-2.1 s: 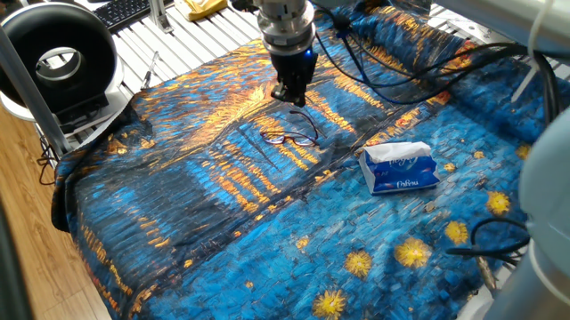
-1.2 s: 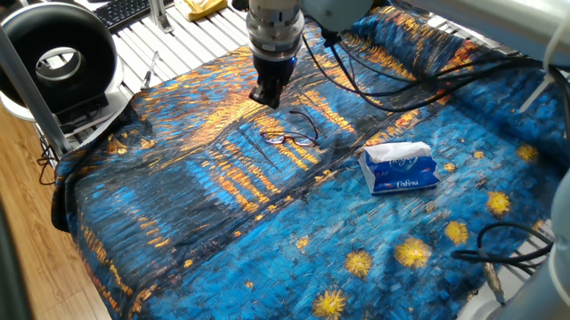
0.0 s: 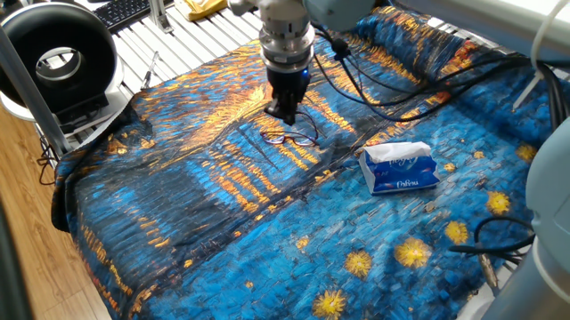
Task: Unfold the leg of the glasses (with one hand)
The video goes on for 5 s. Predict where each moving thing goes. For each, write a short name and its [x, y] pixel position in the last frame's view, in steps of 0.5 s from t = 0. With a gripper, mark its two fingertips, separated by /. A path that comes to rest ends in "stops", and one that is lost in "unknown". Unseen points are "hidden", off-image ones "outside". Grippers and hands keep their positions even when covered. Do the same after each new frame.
gripper: [289, 123]/[289, 122] [304, 119]/[304, 119] [308, 117]/[309, 117] [295, 121]/[299, 115] [285, 125]/[288, 118] [280, 125]/[280, 115] [279, 128]/[275, 115] [285, 132]/[280, 119] [290, 136]/[283, 123] [292, 141]/[285, 128] [294, 145]/[287, 132]

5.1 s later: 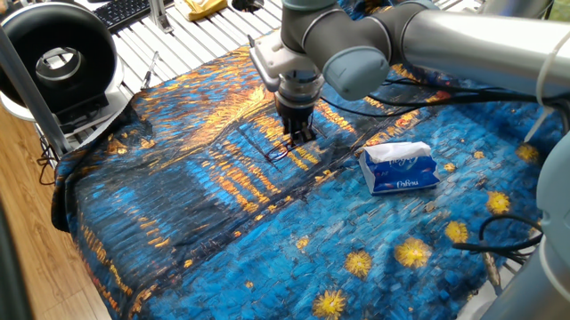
dark red-framed glasses: [292, 142] [292, 142] [292, 143] [293, 143] [296, 139] [306, 133] [319, 126] [327, 116] [334, 109] [341, 107] [343, 107]
gripper: [293, 145]/[287, 133] [292, 144]/[288, 136] [291, 143]/[290, 139] [292, 141]/[292, 140] [295, 136]/[294, 136] [305, 126]/[305, 126] [317, 113]/[317, 113] [328, 101]/[328, 101] [340, 93]/[340, 93] [345, 93]/[345, 92] [345, 93]/[345, 92]

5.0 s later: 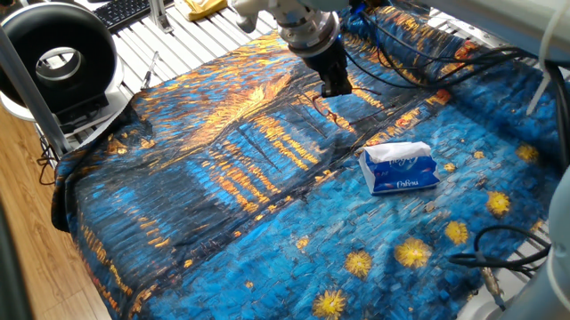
dark red-framed glasses: [343, 107] [337, 113] [328, 122] [324, 124] [320, 126] [316, 128] [312, 131] [305, 138] stops
gripper: [345, 93]/[345, 92] [336, 101]/[336, 101] [329, 107]/[329, 106] [324, 110]/[324, 109] [319, 113]/[320, 111] [315, 116]/[316, 112] [310, 118]/[311, 112] [307, 117]/[309, 110] [309, 115]/[310, 107] [315, 109]/[317, 102] [327, 93]/[327, 92]

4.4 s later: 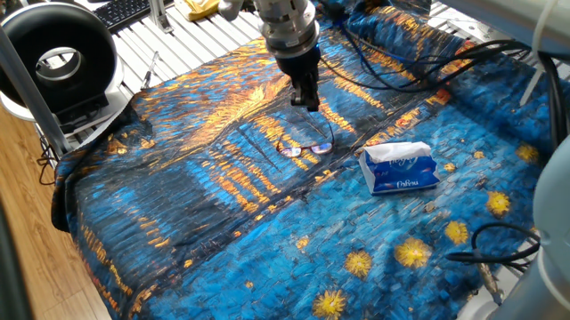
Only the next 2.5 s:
gripper: [313, 111]/[314, 104] [323, 98]/[324, 96] [329, 83]/[329, 82] [323, 86]/[324, 86] [323, 92]/[324, 92] [322, 92]/[322, 92]

